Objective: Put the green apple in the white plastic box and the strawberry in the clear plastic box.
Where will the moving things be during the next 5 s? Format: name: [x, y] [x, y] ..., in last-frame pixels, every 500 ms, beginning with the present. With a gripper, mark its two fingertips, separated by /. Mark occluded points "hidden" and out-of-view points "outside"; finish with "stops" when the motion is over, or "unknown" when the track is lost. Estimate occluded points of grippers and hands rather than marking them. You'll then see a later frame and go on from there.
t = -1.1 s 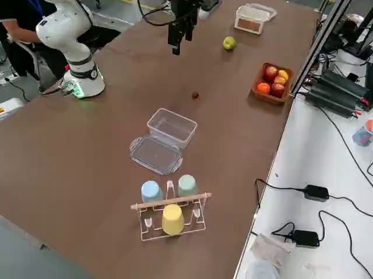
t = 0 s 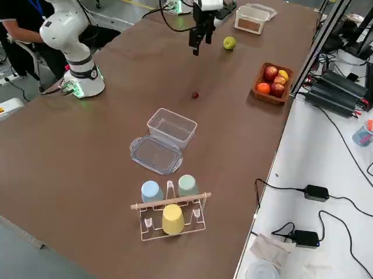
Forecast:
green apple: [230, 43] [230, 43] [230, 43] [230, 43] [232, 39] [243, 20] [251, 7] [255, 5] hidden hidden hidden
red strawberry: [195, 95] [195, 95] [195, 95] [195, 95] [195, 95] [195, 95] [195, 94] [196, 92] [189, 102] [180, 116] [173, 127]
robot's left gripper: outside [237, 21]/[241, 16] [228, 35]/[232, 30] [227, 41]/[232, 35] [228, 45]/[232, 41] [239, 29]/[242, 24] [252, 6]/[252, 0] [254, 7]/[254, 1] [253, 10]/[253, 4] [252, 10]/[253, 2] outside
robot's right gripper: [197, 56]/[208, 45] [194, 85]/[201, 75] [195, 97]/[201, 87] [193, 100]/[199, 90] [192, 100]/[198, 90] [194, 100]/[197, 94] [194, 100]/[196, 96] [195, 97]/[198, 93] [181, 110]/[183, 105] [177, 123]/[178, 117] [173, 131]/[175, 126]

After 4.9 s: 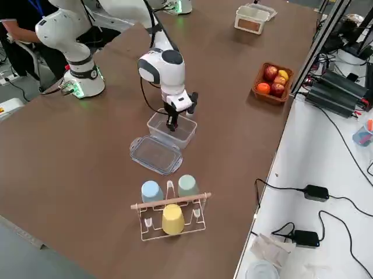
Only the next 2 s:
robot's left gripper: [255, 2]/outside outside outside outside outside
robot's right gripper: [173, 131]/[174, 126] [172, 133]/[175, 126] [172, 133]/[175, 125] [177, 115]/[183, 101] [182, 96]/[191, 83]

